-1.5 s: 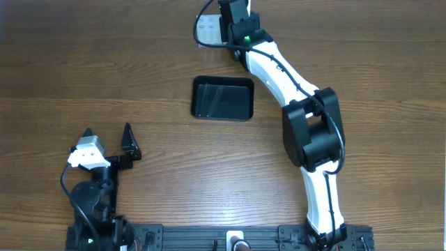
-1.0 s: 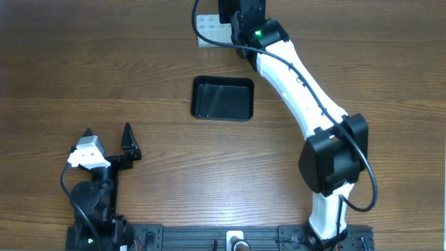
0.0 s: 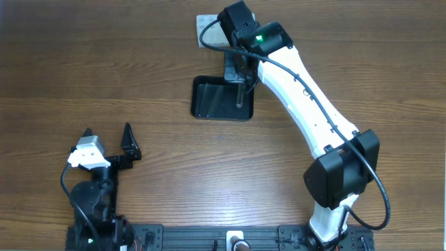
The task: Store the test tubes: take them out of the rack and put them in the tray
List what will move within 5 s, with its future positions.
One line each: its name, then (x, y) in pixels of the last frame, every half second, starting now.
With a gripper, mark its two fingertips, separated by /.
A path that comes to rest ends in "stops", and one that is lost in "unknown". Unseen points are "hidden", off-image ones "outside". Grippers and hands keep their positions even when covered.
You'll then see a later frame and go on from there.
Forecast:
clear test tube: (240, 93) (236, 96) (232, 99) (229, 102) stops
right gripper: (238, 85)/(244, 86) (234, 88)/(240, 89) (230, 91)/(236, 91) (227, 93)/(233, 94) (226, 95)/(232, 95) (225, 96)/(232, 96) (228, 56)/(237, 57) (239, 25)/(248, 25) (238, 17)/(248, 16) (236, 15)/(245, 14) (237, 15)/(245, 13)

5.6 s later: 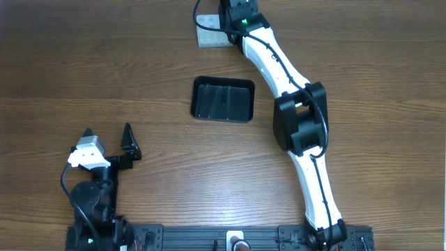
clear test tube: hidden hidden hidden hidden hidden (238, 73) (236, 98) stops
right gripper: (238, 15)/(245, 13) (238, 15)/(244, 14) (238, 15)/(244, 14) (239, 10)/(245, 9) (239, 29)/(245, 29) (236, 66)/(241, 66) (234, 89)/(240, 89) (236, 89)/(241, 90) (236, 91)/(241, 92) (234, 93)/(240, 94) (233, 95)/(240, 96)

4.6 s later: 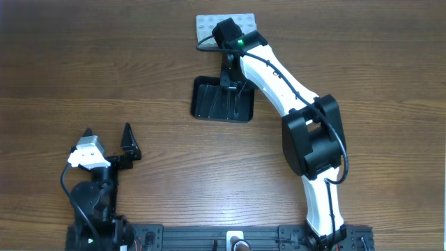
right gripper: (234, 93)/(240, 94) (233, 95)/(240, 96) (232, 97)/(240, 98) (245, 92)/(256, 95) (258, 86)/(272, 92) (273, 85)/(291, 91) (298, 99)/(324, 100) (323, 112)/(356, 108) (326, 113)/(363, 113) (323, 111)/(364, 117) (321, 116)/(363, 125)

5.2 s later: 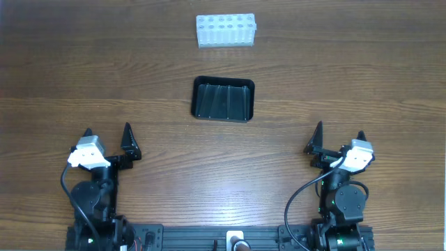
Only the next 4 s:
right gripper: (321, 121)/(362, 130) (319, 123)/(360, 132) (308, 125)/(350, 128) (301, 127)/(342, 126) stops

